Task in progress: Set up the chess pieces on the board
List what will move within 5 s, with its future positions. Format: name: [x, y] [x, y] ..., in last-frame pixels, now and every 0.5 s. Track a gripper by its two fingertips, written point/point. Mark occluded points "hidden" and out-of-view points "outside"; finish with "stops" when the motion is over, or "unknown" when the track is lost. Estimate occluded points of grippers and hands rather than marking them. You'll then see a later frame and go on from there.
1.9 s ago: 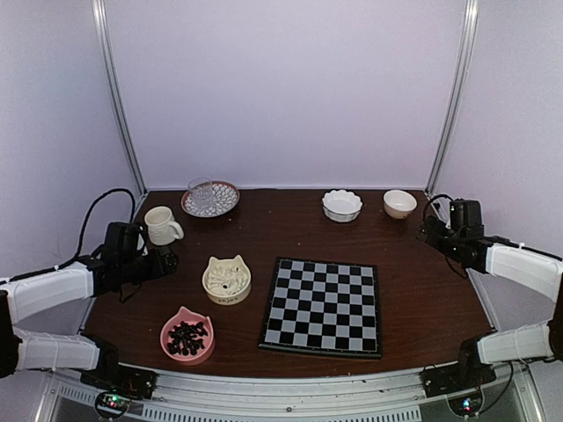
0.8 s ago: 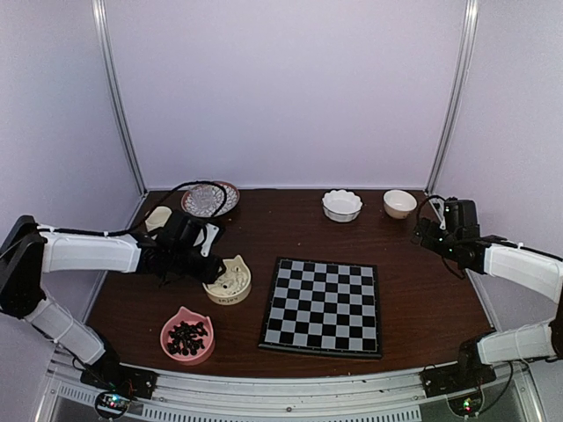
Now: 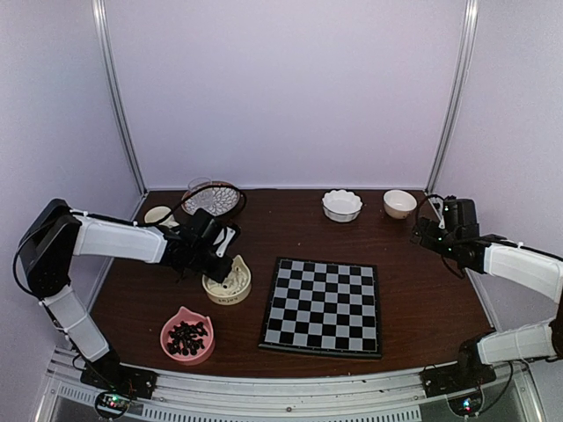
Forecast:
white chess bishop: [225, 284] [225, 284] [235, 278] [256, 263] [277, 262] [293, 259] hidden hidden hidden hidden hidden
robot's left gripper: [224, 267]/[230, 270] [227, 269]/[229, 270] [233, 262]/[235, 263] [253, 258]/[255, 259] [277, 257]/[279, 259] [294, 254]/[295, 255] [291, 272]/[292, 273] [277, 278]/[279, 279] [279, 279]/[280, 280] [281, 278]/[283, 279] [283, 278]/[285, 279]
robot's right gripper: [413, 228]/[441, 240] [413, 227]/[441, 239] [412, 227]/[440, 239] [377, 224]/[408, 232] [373, 233]/[405, 237] [373, 230]/[405, 234] stops

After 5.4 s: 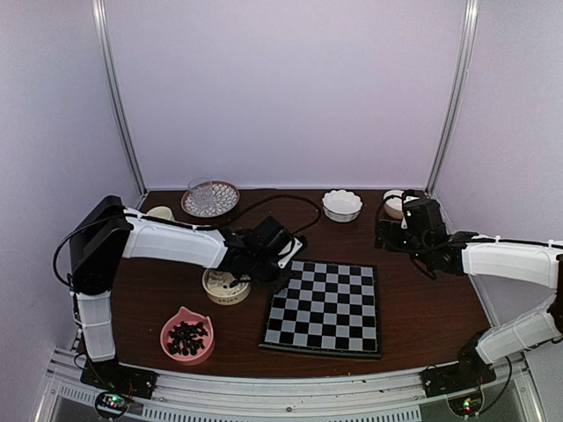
white chess bishop: hidden hidden [238, 281] [238, 281] [238, 281] [238, 281] [238, 281] [237, 279] [241, 276] [256, 284] [264, 296]
robot's left gripper: [284, 277]/[285, 279] [279, 274]/[287, 281] [268, 260]/[279, 269] [232, 261]/[242, 267] [235, 265]/[243, 269] [239, 268]/[246, 271] [240, 268]/[242, 269] [238, 267]/[240, 268] [242, 263]/[244, 264] [258, 275]/[260, 276] [264, 290]/[265, 292]

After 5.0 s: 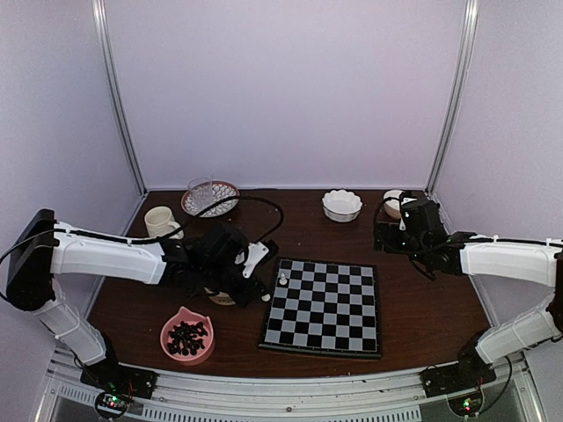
white chess bishop: [265, 296] [272, 306] [273, 311] stops
robot's left gripper: [265, 290]/[267, 292] [273, 300]/[274, 302] [273, 306]/[275, 308] [276, 307]/[277, 309] [278, 307]/[280, 308] [276, 304]/[281, 311] [268, 290]/[278, 303] [234, 264]/[244, 270] [224, 264]/[232, 268] [227, 273]/[235, 278] [232, 276]/[239, 280]

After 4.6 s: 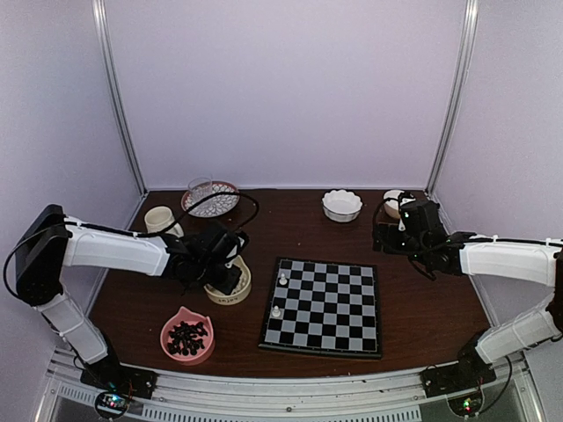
white chess pawn: [235, 289] hidden hidden hidden hidden hidden [274, 305] [279, 321] [284, 334] [287, 338] [287, 338]
robot's left gripper: [228, 273]/[236, 278] [232, 276]/[239, 280] [232, 277]/[238, 281] [234, 278]/[236, 280] [233, 275]/[234, 276] [244, 276]/[245, 277] [270, 297]/[271, 299] [283, 319]/[284, 321] [285, 329]/[285, 331] [287, 335]/[287, 337] [288, 334]/[289, 336]

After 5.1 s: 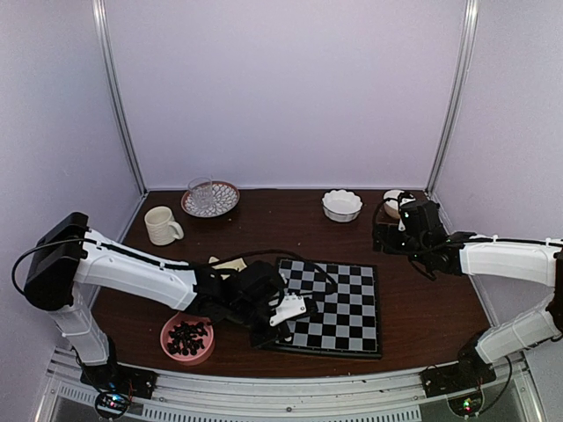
robot's left gripper: [288, 334]/[288, 336] [286, 332]/[287, 338] [281, 321]/[284, 335] [237, 265]/[242, 269] [220, 271]/[224, 273] [215, 269]/[222, 271] [214, 267]/[222, 270] [215, 267]/[224, 269] [217, 265]/[221, 266] [219, 264]/[222, 265] [226, 261]/[228, 262]

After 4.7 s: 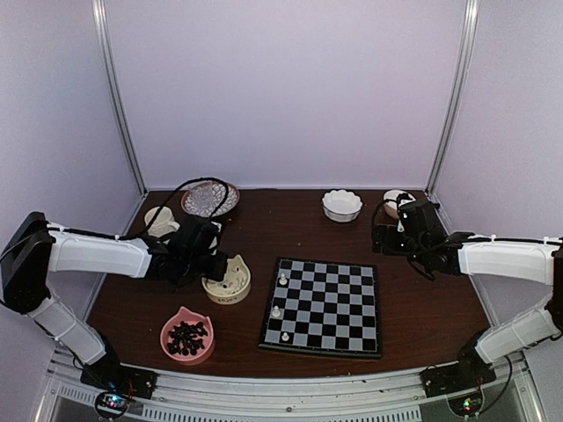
white chess rook: [222, 281] [243, 290] [263, 301] [270, 318] [270, 327] [272, 333] stops
robot's left gripper: [221, 261]/[223, 262] [240, 267]/[242, 268] [261, 294]/[262, 296] [269, 308]/[270, 311] [270, 322]/[271, 325] [274, 328]/[274, 330] [274, 329]/[274, 332] [274, 328]/[275, 334] [274, 327]/[276, 335] [256, 292]/[260, 299] [225, 271]/[230, 274]

